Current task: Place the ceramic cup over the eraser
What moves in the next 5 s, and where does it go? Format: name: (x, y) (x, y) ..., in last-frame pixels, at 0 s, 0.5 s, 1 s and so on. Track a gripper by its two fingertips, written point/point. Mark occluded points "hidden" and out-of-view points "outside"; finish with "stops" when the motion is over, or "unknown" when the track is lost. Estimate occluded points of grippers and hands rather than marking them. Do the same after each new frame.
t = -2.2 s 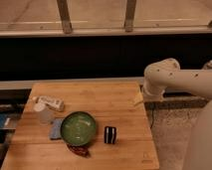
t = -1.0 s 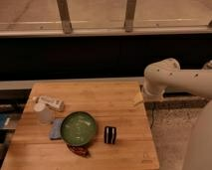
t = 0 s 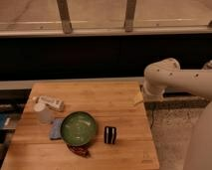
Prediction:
robot's right gripper: (135, 104)/(157, 99) (126, 99)/(147, 93) (105, 95)/(123, 86) (93, 96)/(111, 86) (92, 97)/(110, 85) (80, 95)/(96, 82) (55, 101)/(69, 84) (45, 107)/(59, 87) (45, 109)/(58, 88) (37, 111)/(48, 91) (35, 115)/(46, 96)

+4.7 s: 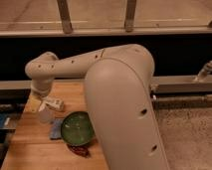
white ceramic cup: (43, 113) (43, 113) (43, 113) (44, 114) (44, 114) (44, 115) (43, 117) (42, 117) (44, 111) (54, 101) (71, 98)
robot's right gripper: (35, 112)/(46, 92) (34, 115)/(45, 96) (33, 117)/(43, 98) (31, 119)/(40, 100) (32, 121)/(40, 103) (33, 122)/(42, 105) (35, 119)/(39, 110) (36, 114)/(36, 113) (34, 106)/(34, 105) (49, 94)/(49, 93) (69, 90)/(70, 89)

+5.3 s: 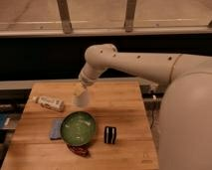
white ceramic cup: (81, 97) (87, 98) (86, 97) (97, 97) (107, 102) (115, 108) (117, 118) (113, 122) (111, 126) (110, 128) (108, 130)
robot's right gripper: (80, 90)/(80, 89) (85, 91)/(86, 90) (85, 90)/(86, 89) (97, 89)/(98, 88) (111, 94)/(112, 93) (116, 100)/(117, 99) (117, 108)/(118, 107) (114, 113)/(115, 111) (111, 115)/(112, 114) (110, 118)/(111, 116) (107, 120)/(108, 119)

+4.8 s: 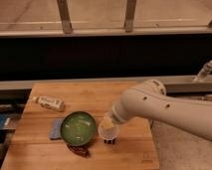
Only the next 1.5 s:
robot's right gripper: (108, 119)/(109, 118) (107, 121)/(108, 120) (105, 124)/(110, 117) (100, 130)/(115, 111)

